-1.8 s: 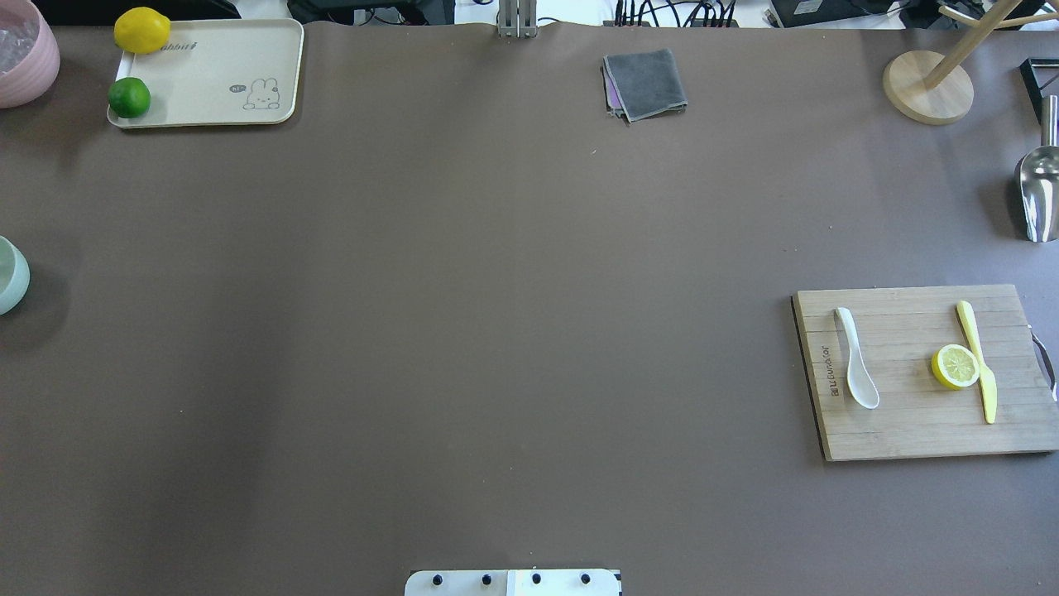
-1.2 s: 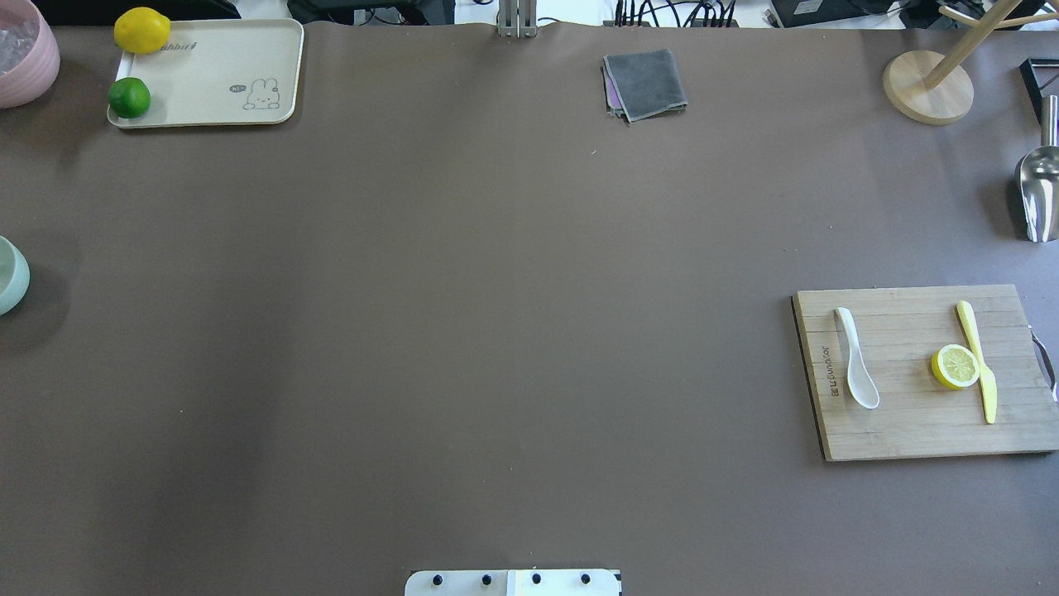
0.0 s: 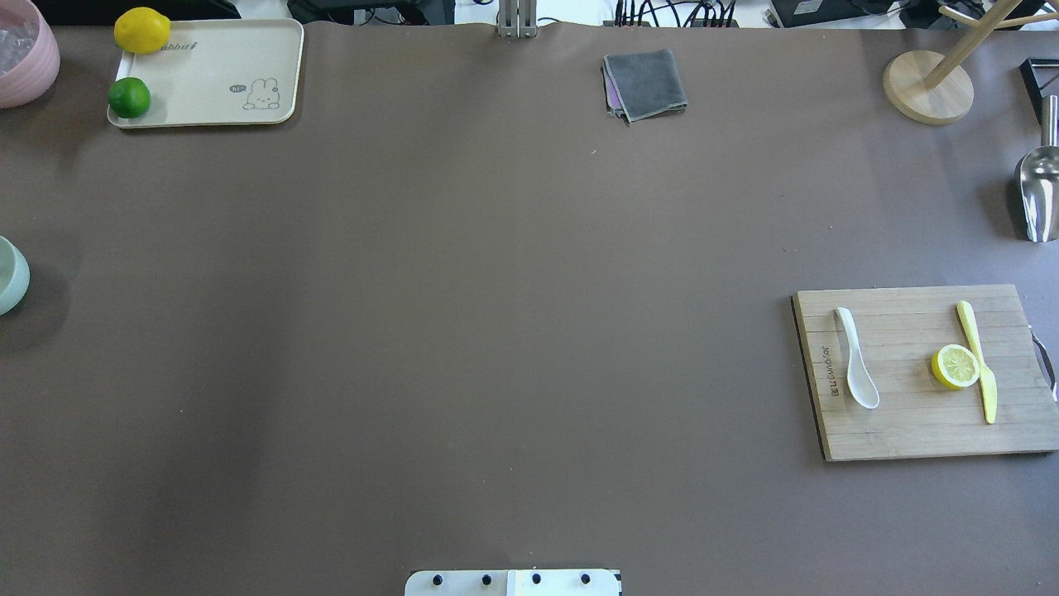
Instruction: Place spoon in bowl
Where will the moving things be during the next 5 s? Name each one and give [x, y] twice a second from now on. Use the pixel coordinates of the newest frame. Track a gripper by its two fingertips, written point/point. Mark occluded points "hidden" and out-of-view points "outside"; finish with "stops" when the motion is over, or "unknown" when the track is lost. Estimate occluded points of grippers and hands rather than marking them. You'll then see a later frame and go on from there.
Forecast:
light green bowl: [3, 275] [3, 275] [3, 275] [3, 275] [3, 275] [3, 275] [3, 275] [3, 275] [6, 275] [16, 274] [77, 168]
robot's left gripper: outside outside outside outside outside outside outside outside outside outside [39, 184]/[42, 183]

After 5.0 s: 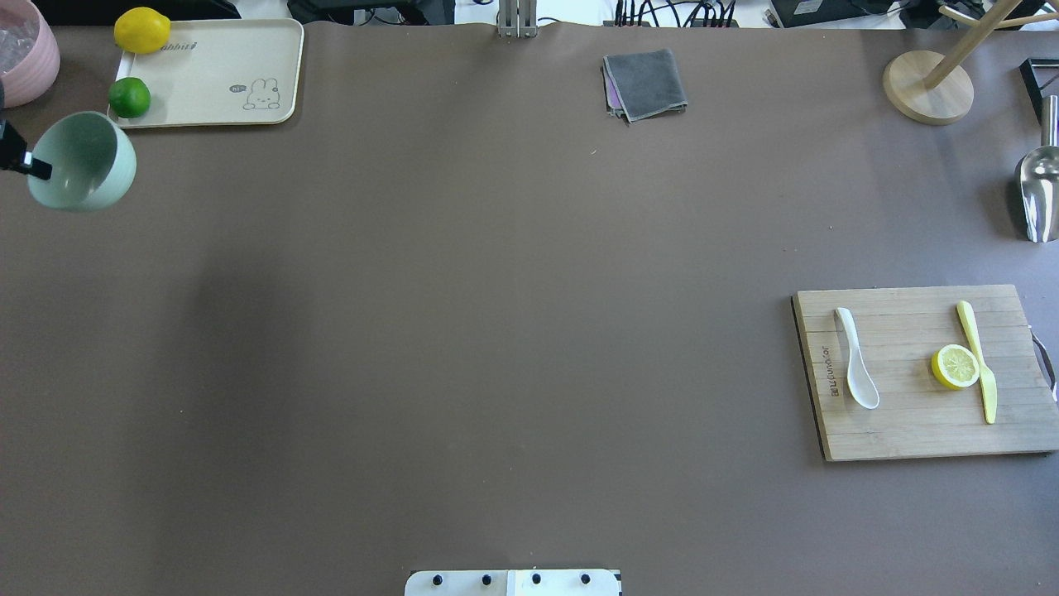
light green bowl: [81, 161] [241, 174] [400, 188] [488, 250] [491, 261] stops
robot's left gripper: [46, 176]/[48, 176] [207, 132]/[209, 131] [362, 188]/[364, 188] [443, 258]/[445, 258] [447, 271]/[450, 270] [433, 271]/[466, 265] [384, 236]/[446, 226] [354, 214]/[417, 206] [351, 213]/[413, 205] [333, 203]/[396, 199] [316, 207]/[377, 204]
robot's right gripper: outside outside outside [1018, 224]/outside [944, 258]/[1013, 270] [924, 276]/[993, 285] [886, 296]/[955, 300] [855, 313]/[919, 312] [836, 326]/[896, 322] [834, 331]/[883, 327] [838, 332]/[875, 329]

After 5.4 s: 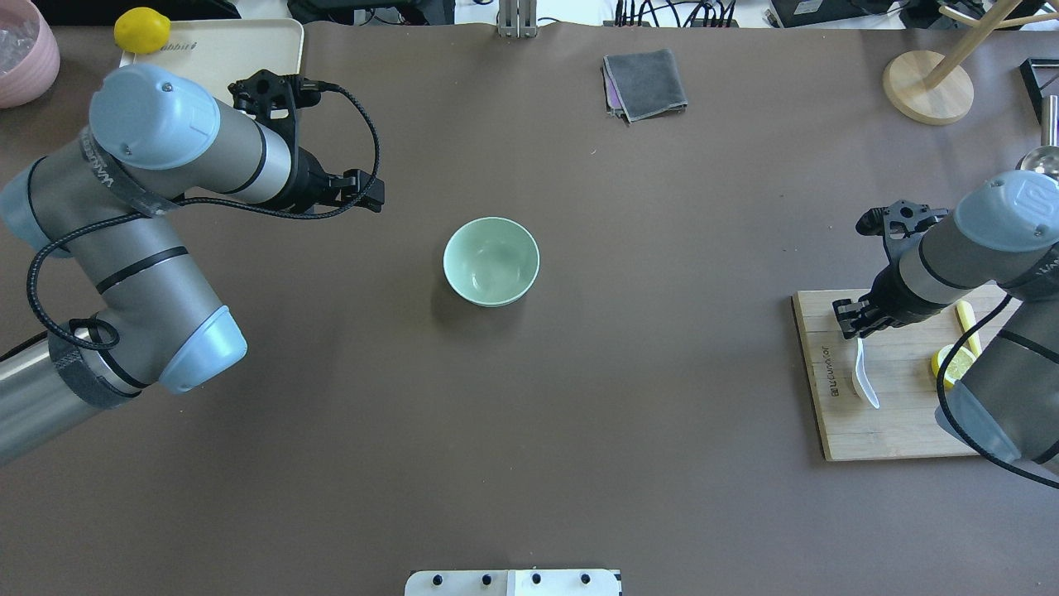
white ceramic spoon: [862, 363] [818, 332] [739, 283] [627, 255] [522, 240] [509, 239] [500, 242] [491, 254] stops
robot's left gripper: [314, 206]/[375, 203] [299, 188]/[360, 183] [211, 156]/[274, 157] [54, 140]/[119, 150] [15, 152]/[81, 163] [15, 156]/[80, 167] [17, 158]/[82, 168] [18, 157]/[83, 168] [22, 154]/[87, 164] stops
robot's right gripper: [840, 329]/[851, 328] [820, 310]/[831, 309] [740, 251]/[750, 251] [621, 203]/[632, 203] [532, 194]/[543, 195] [501, 201]/[512, 202] [499, 205]/[510, 205] [491, 213]/[502, 214] [470, 197]/[517, 199] [574, 183]/[636, 179] [828, 201]/[890, 185]

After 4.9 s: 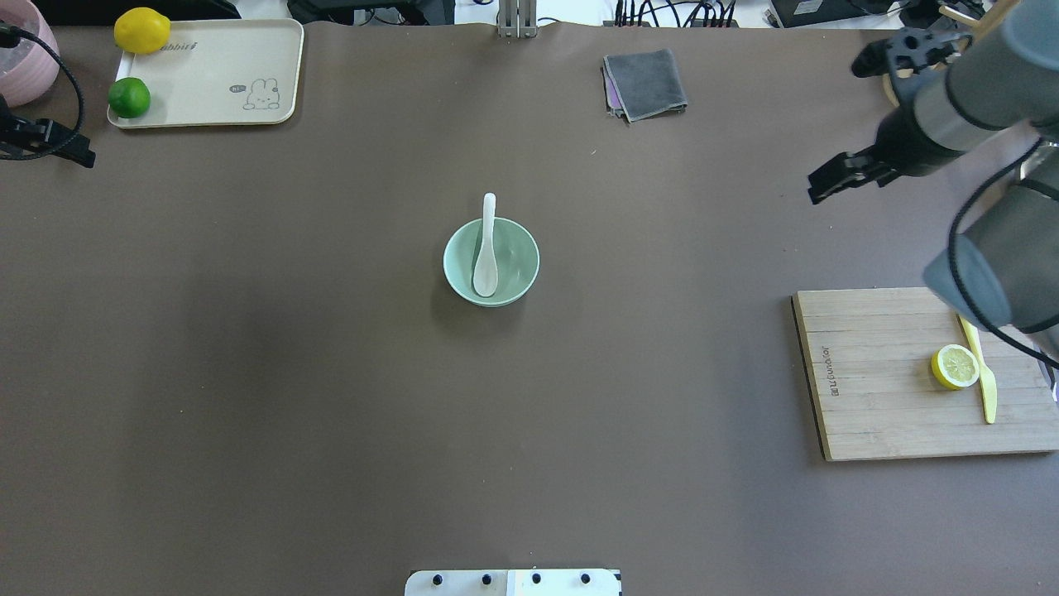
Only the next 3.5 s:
robot's left gripper: [24, 148]/[89, 160] [22, 149]/[87, 161] outside/[11, 155] outside outside stops
robot's right gripper: [778, 194]/[839, 178] [988, 212]/[1054, 204] outside outside outside stops

